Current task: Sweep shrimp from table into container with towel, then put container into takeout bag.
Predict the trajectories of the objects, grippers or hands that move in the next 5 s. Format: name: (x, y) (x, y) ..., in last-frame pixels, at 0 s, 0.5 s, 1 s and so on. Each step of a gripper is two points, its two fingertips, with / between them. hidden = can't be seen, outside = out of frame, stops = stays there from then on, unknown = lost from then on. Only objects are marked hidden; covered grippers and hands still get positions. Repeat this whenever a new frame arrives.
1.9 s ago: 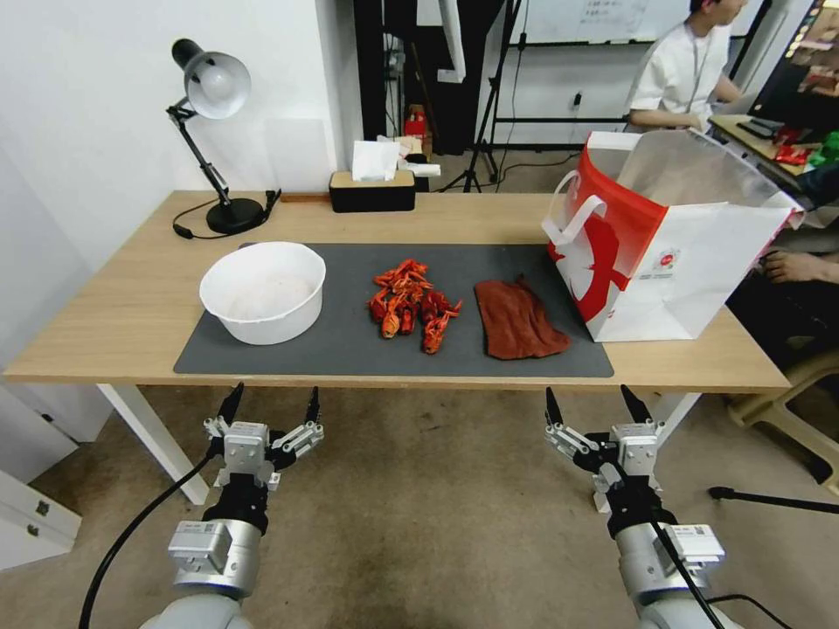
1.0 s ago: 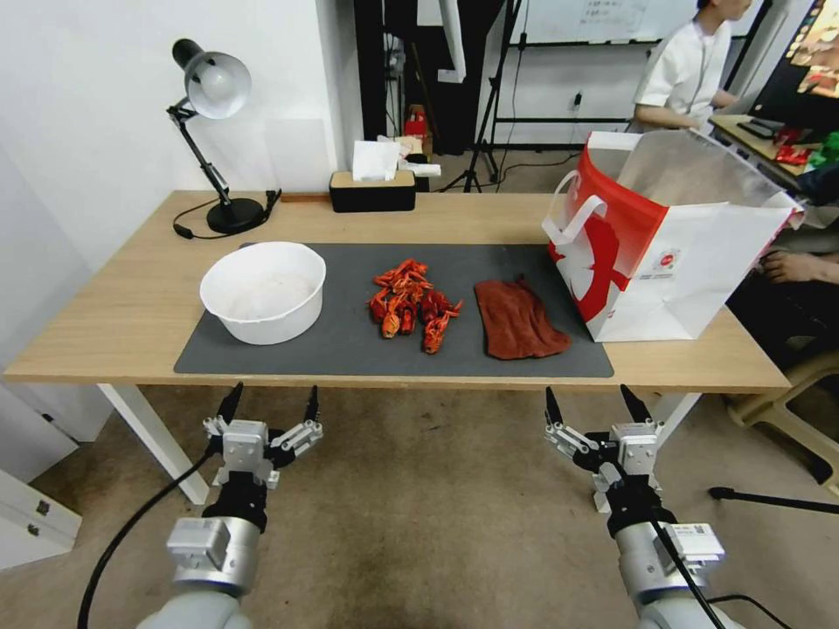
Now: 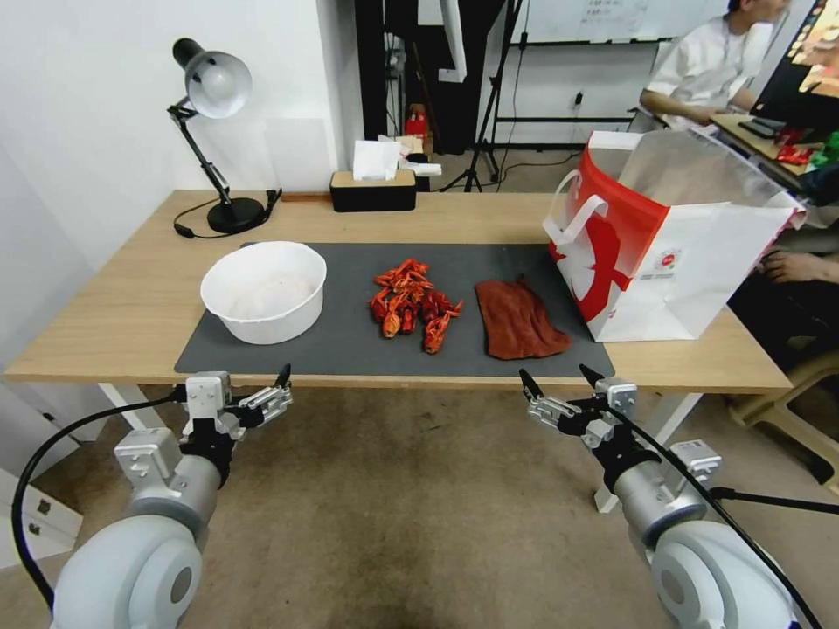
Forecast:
white plastic bowl: (264, 292) (264, 292) (264, 292) (264, 292) (264, 292) (264, 292) (264, 292) (264, 291) (262, 283) (308, 318) (355, 484)
robot's left gripper: (220, 375)/(285, 369) (209, 330)/(278, 336) (262, 270)/(282, 336) (243, 297)/(248, 361) (261, 285)/(264, 346) (261, 296)/(250, 353) (272, 303)/(259, 347) (267, 321)/(262, 336) (255, 336)/(255, 336) (289, 397)/(289, 398) (296, 534)/(296, 534)
robot's right gripper: (582, 367)/(524, 371) (585, 362)/(527, 367) (584, 364)/(525, 371) (574, 366)/(516, 376) (576, 374)/(517, 385) (578, 380)/(519, 391) (582, 389)/(524, 399) (581, 392)/(522, 402) (581, 393)/(522, 402) (587, 394)/(528, 403) (606, 387)/(546, 393)

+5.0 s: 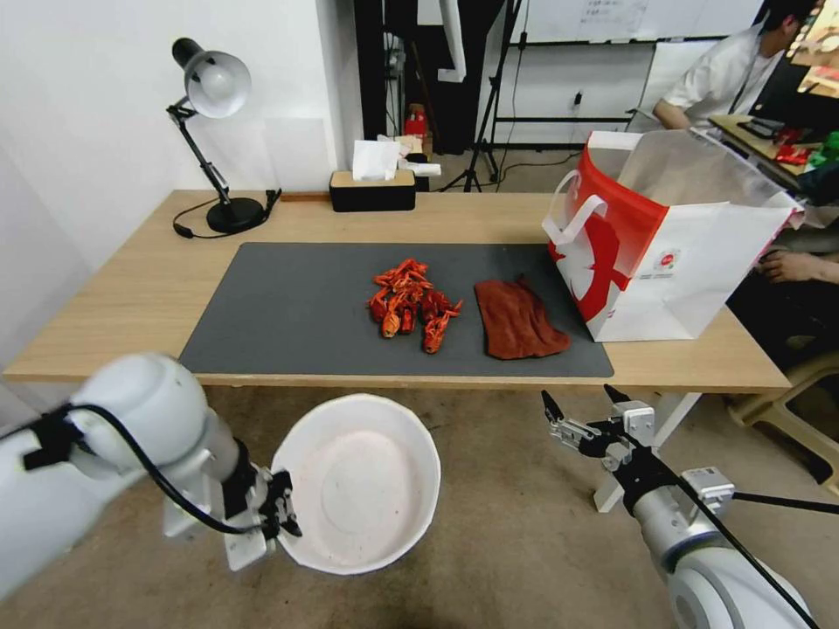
white plastic bowl: (355, 484) (376, 456) (409, 435) (414, 429) (405, 430) (400, 429) (400, 425) (397, 423) (395, 421) (398, 422) (401, 424)
reddish-brown towel: (518, 321) (518, 321) (518, 321) (518, 321) (518, 321) (515, 321) (507, 307) (501, 277) (494, 246) (470, 252) (445, 258)
robot's left gripper: (296, 534)/(296, 534) (334, 491)/(334, 491) (383, 480)/(383, 480) (375, 471)/(375, 471) (367, 471)/(367, 471) (362, 473)/(362, 473) (363, 467)/(363, 467) stops
robot's right gripper: (606, 387)/(546, 393) (608, 373)/(546, 377) (592, 345)/(536, 346) (584, 295)/(530, 299) (564, 300)/(514, 304) (541, 303)/(492, 309) (525, 313)/(489, 315) (516, 311)/(507, 312) (498, 246)/(494, 248) (455, 243)/(452, 246) (449, 257)/(446, 260)

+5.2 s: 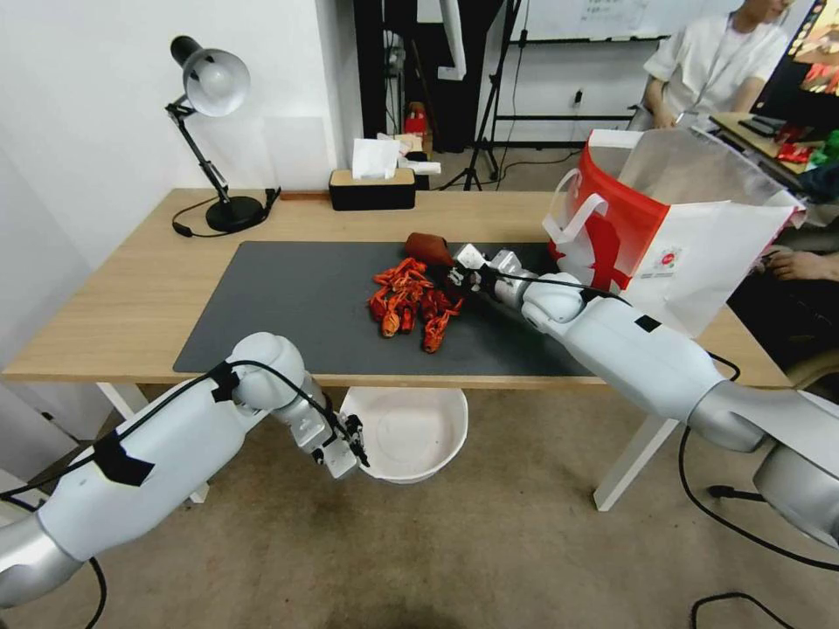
white plastic bowl: (402, 425) (410, 416) (417, 411) (419, 410) (420, 410) (421, 410) (419, 410) (419, 410) (419, 409) (413, 412) (392, 413)
reddish-brown towel: (435, 261) (430, 276) (436, 290) (438, 306) (438, 322) (440, 340) (451, 360) (462, 379) (475, 383) (484, 319) (458, 244)
pile of red shrimp: (413, 303) (410, 304) (409, 309) (405, 321) (399, 334) (394, 346) (390, 352) (389, 355) stops
robot's left gripper: (364, 464)/(364, 464) (372, 452)/(372, 452) (375, 445)/(375, 445) (381, 449)/(380, 449) (379, 446)/(379, 447) (381, 446)/(381, 446) (380, 447)/(380, 447) (382, 445)/(381, 446) (382, 446)/(382, 446) (376, 450)/(376, 450) (354, 452)/(354, 452)
robot's right gripper: (443, 262)/(440, 265) (433, 279)/(431, 282) (441, 298)/(439, 301) (441, 313)/(439, 317) (438, 331)/(436, 335) (442, 349)/(440, 353) (451, 365)/(449, 369) (464, 386)/(462, 391) (472, 395)/(471, 401) (502, 292)/(499, 297) (465, 246)/(462, 249)

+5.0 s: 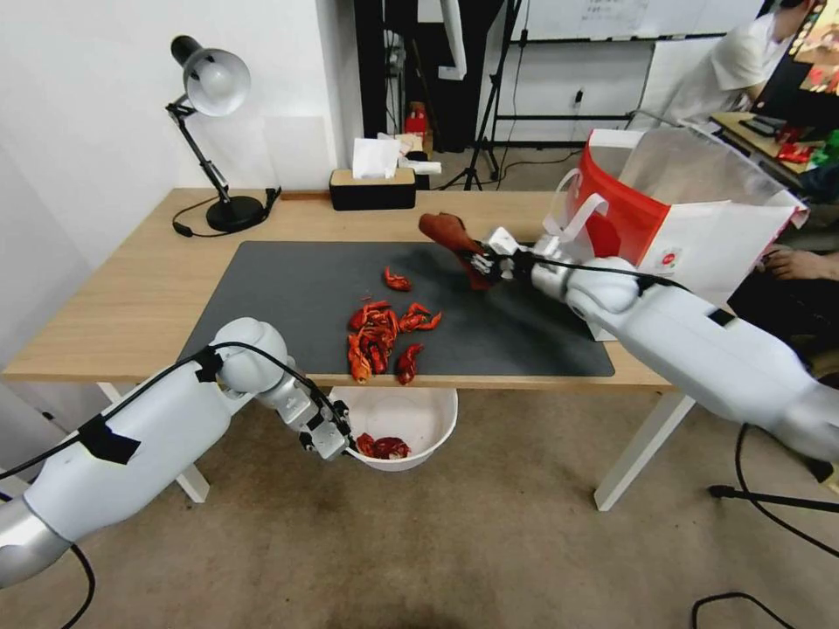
reddish-brown towel: (458, 244) (423, 249) (403, 269) (396, 282) (395, 299) (393, 312) (404, 328) (416, 338) (417, 347) (420, 371) (422, 394)
pile of red shrimp: (385, 358) (385, 358) (385, 358) (385, 360) (383, 363) (379, 367) (375, 376) (375, 381) (372, 385) (372, 394) (371, 403)
robot's right gripper: (465, 246)/(462, 249) (428, 249)/(426, 253) (410, 271)/(409, 275) (400, 289)/(399, 292) (406, 305)/(406, 309) (400, 317)/(399, 321) (406, 331)/(405, 335) (416, 339)/(416, 344) (417, 348)/(416, 352) (410, 379)/(410, 384) (418, 402)/(418, 408)

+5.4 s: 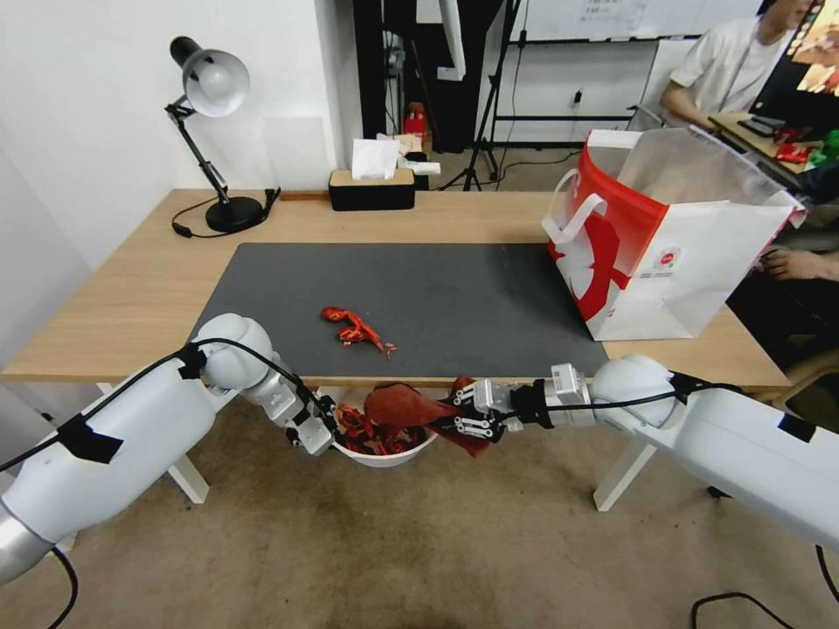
white plastic bowl: (379, 410) (375, 411) (371, 411) (363, 412) (365, 412) (365, 412) (363, 412) (361, 411) (356, 411) (349, 415) (350, 419)
reddish-brown towel: (425, 413) (414, 348) (403, 284) (388, 273) (362, 285) (351, 303) (347, 329) (342, 357) (342, 371) (348, 364) (434, 282)
pile of red shrimp: (371, 410) (369, 410) (366, 410) (362, 411) (362, 411) (360, 412) (359, 417) (358, 422) (357, 426) (353, 429) (355, 434)
robot's left gripper: (341, 446)/(341, 446) (339, 448)/(339, 449) (332, 449)/(331, 449) (323, 450)/(323, 450) (325, 445)/(325, 446) (322, 447)/(322, 447) (322, 443)/(322, 443) (321, 443)/(321, 444) (312, 449)/(312, 450) (310, 455)/(310, 456) (313, 459)/(313, 459)
robot's right gripper: (427, 414)/(427, 420) (416, 335)/(414, 340) (407, 271)/(405, 275) (393, 273)/(392, 277) (367, 287)/(366, 290) (356, 307)/(355, 310) (362, 326)/(362, 330) (352, 357)/(352, 362) (345, 398)/(345, 403) (348, 384)/(347, 389) (430, 254)/(427, 256)

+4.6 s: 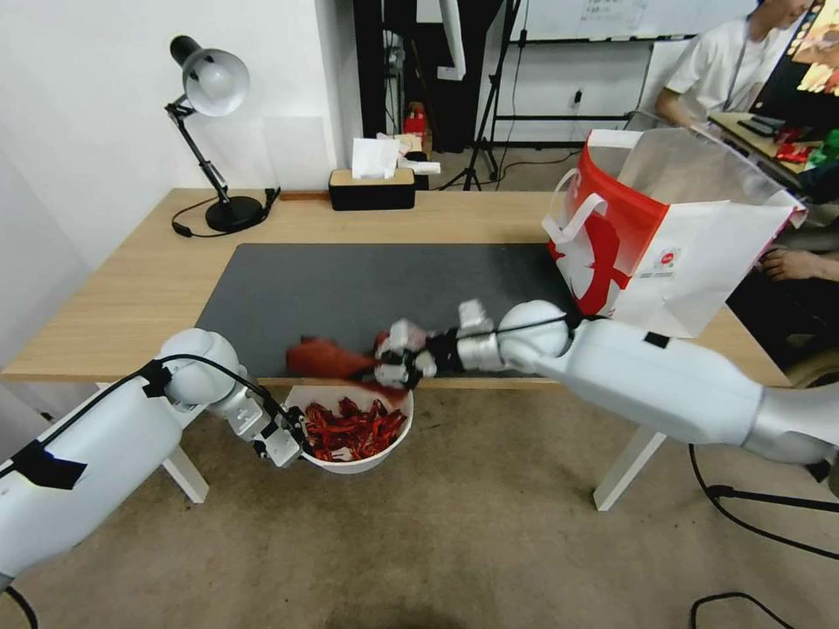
white plastic bowl: (347, 415) (350, 419) (350, 426) (353, 429) (355, 436) (356, 443) (357, 452) (363, 480) (369, 440) (372, 378) (376, 317)
reddish-brown towel: (349, 363) (455, 262) (488, 303) stops
pile of red shrimp: (353, 430) (355, 435) (354, 442) (357, 446) (359, 455) (360, 463) (362, 470) (368, 500) (374, 461) (379, 402) (384, 343)
robot's left gripper: (310, 456)/(310, 456) (314, 462)/(313, 462) (312, 469)/(312, 469) (315, 473)/(315, 473) (317, 480)/(316, 481) (315, 488)/(315, 488) (315, 492)/(315, 493) (318, 530)/(317, 530) (339, 520)/(338, 520) (334, 421)/(334, 422) (347, 381)/(347, 381)
robot's right gripper: (350, 363)/(349, 368) (454, 259)/(450, 260) (495, 282)/(470, 287) (511, 277)/(461, 281) (538, 270)/(485, 276) (605, 357)/(541, 361) (603, 409)/(540, 412) (606, 417)/(544, 421) (599, 421)/(539, 426) stops

